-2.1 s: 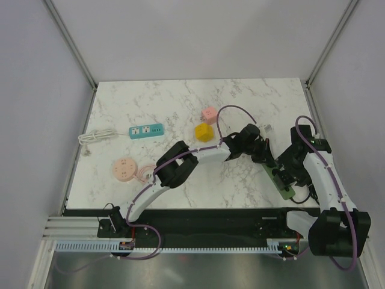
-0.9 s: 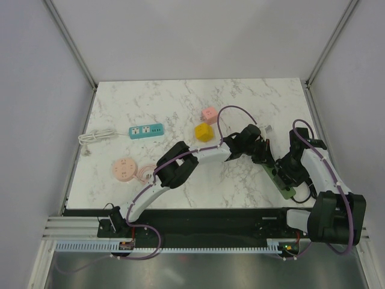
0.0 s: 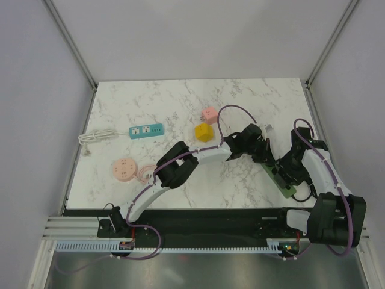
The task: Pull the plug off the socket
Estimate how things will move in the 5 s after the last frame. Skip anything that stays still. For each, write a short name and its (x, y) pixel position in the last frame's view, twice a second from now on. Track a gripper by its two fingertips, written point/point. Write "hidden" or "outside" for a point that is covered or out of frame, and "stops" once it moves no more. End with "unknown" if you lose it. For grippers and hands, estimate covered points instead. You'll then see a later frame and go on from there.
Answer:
robot's left gripper: (276, 165)/(276, 165) (276, 165)/(276, 165) (275, 167)/(275, 167) (272, 169)/(272, 169) (275, 171)/(275, 171) (280, 170)/(280, 170) (281, 168)/(281, 168) (278, 168)/(278, 168) (269, 174)/(269, 174) (272, 175)/(272, 175) (276, 172)/(276, 172)

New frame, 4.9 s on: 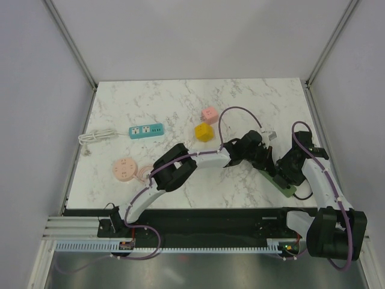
black cube plug: (282, 179) (283, 179) (284, 177) (286, 173) (286, 169) (286, 167) (286, 167) (287, 165) (287, 162) (289, 160) hidden
green power strip: (271, 175) (271, 174) (273, 173) (274, 169) (275, 166) stops
robot's left gripper: (276, 172)/(276, 172) (274, 174)/(274, 174) (277, 173)/(277, 173) (279, 170)/(279, 170) (279, 165)/(279, 165) (279, 166)/(279, 166) (278, 166)/(278, 166) (278, 166)/(278, 166) (278, 169)/(278, 169) (265, 180)/(265, 180) (247, 163)/(247, 163)
robot's right gripper: (279, 172)/(290, 182) (279, 172)/(290, 182) (280, 170)/(292, 180) (282, 167)/(294, 177) (280, 161)/(293, 170) (281, 163)/(293, 172) (279, 163)/(292, 173) (279, 164)/(292, 173) (277, 157)/(289, 168) (287, 159)/(301, 169) (272, 148)/(287, 154)

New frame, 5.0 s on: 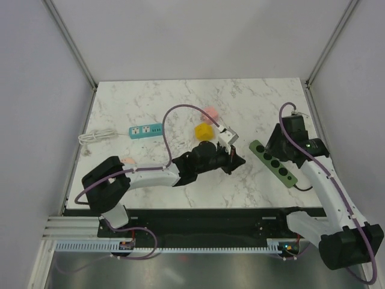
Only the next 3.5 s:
robot's left gripper: (245, 160)/(245, 160) (174, 129)/(174, 129) (168, 129)/(168, 129) (169, 131)/(169, 131) (172, 133)/(172, 133) (172, 144)/(182, 144) (169, 169)/(176, 172) (173, 175)/(176, 179)
robot's right gripper: (268, 147)/(283, 153) (210, 162)/(224, 157) (201, 160)/(214, 155) (202, 159)/(215, 155) (200, 159)/(219, 153) (219, 157)/(239, 156) (230, 173)/(242, 176) (229, 171)/(235, 174)

